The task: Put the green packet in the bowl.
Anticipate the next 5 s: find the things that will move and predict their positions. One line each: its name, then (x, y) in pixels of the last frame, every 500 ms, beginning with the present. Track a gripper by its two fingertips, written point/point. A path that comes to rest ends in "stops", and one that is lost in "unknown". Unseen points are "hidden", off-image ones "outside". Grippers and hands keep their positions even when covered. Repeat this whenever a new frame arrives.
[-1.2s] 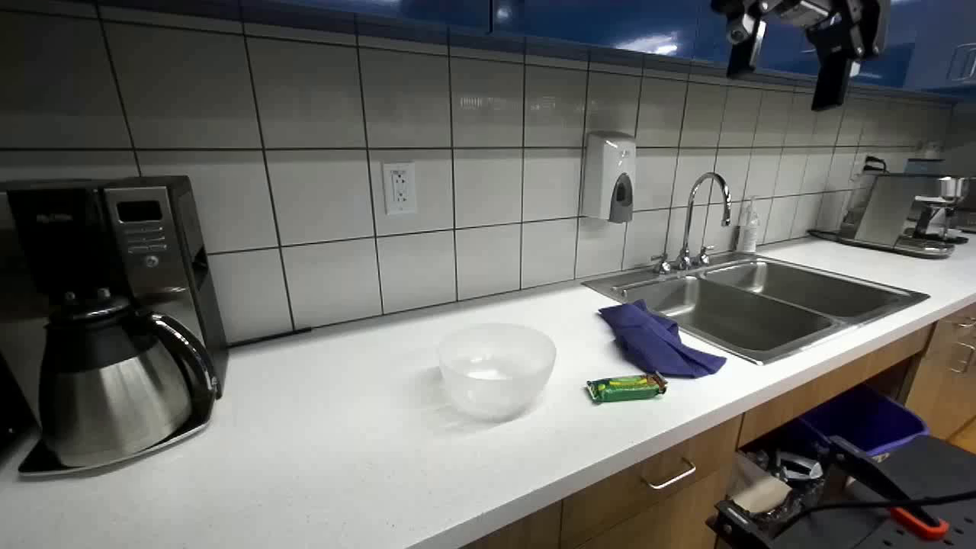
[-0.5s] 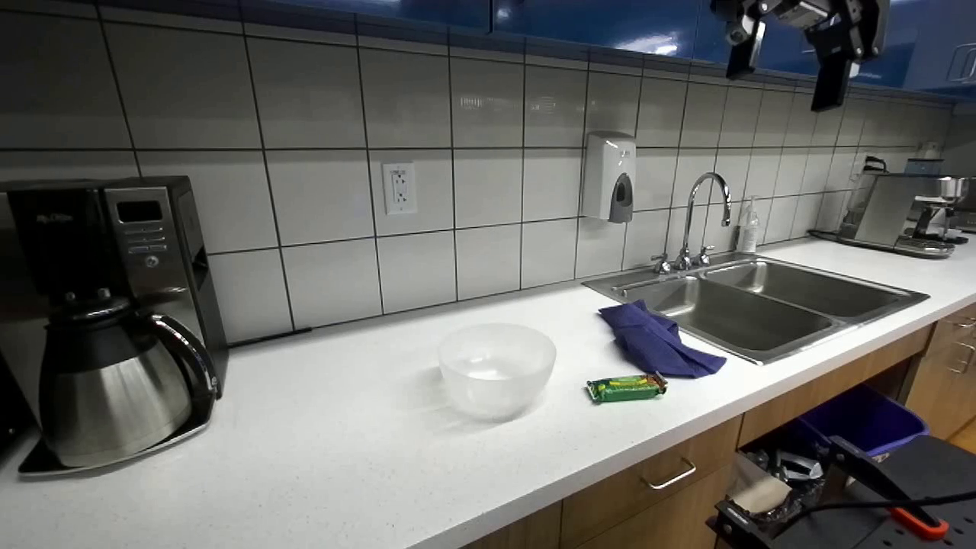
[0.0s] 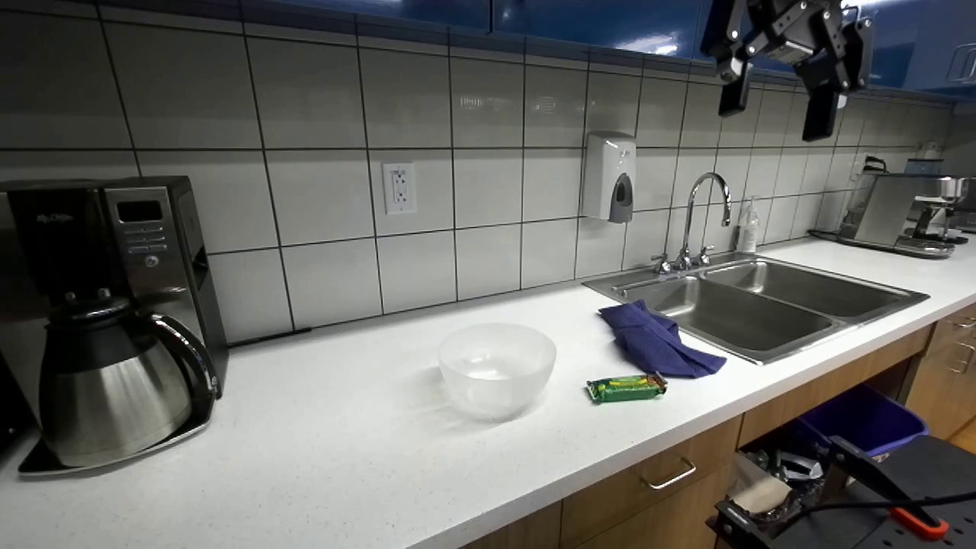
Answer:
gripper: (808, 140)/(735, 116) (781, 195)/(715, 186) (778, 231)/(733, 235) (770, 249)/(754, 261) (741, 286)/(739, 302) (712, 315)/(714, 335) (682, 331)/(686, 352) (667, 349)/(672, 371) (663, 357)/(667, 379) (663, 359)/(668, 381) (654, 363)/(660, 386)

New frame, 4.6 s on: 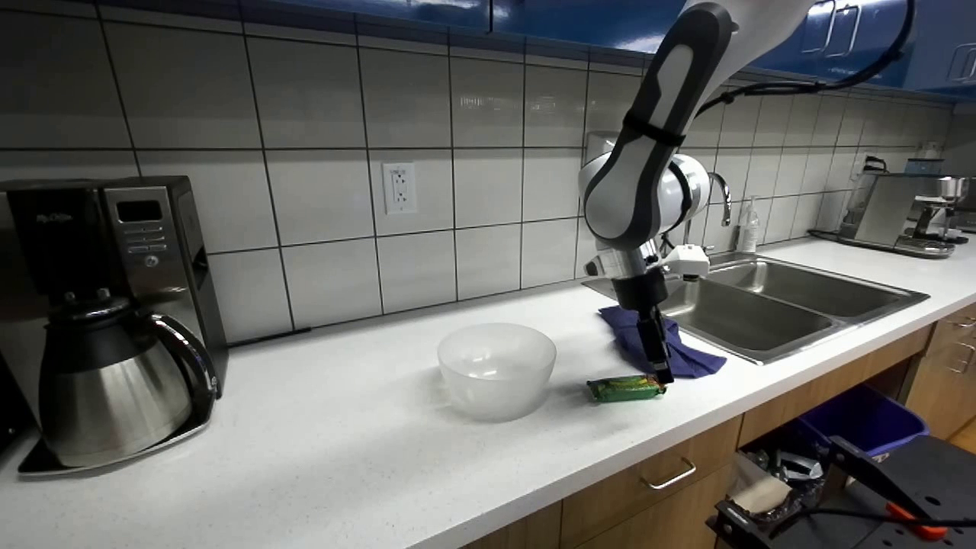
green snack packet: (627, 389) (627, 389) (627, 389) (626, 388) (625, 387) (624, 384) (625, 359) (627, 334) (605, 325) (578, 320) (543, 326)
gripper: (663, 359)/(668, 381) (651, 361)/(657, 384) (641, 365)/(649, 388) (631, 371)/(638, 395) (629, 380)/(634, 397) (627, 383)/(631, 394) (633, 361)/(635, 372) (631, 333)/(633, 344) (612, 315)/(614, 325) (582, 320)/(584, 331) (548, 326)/(549, 337)

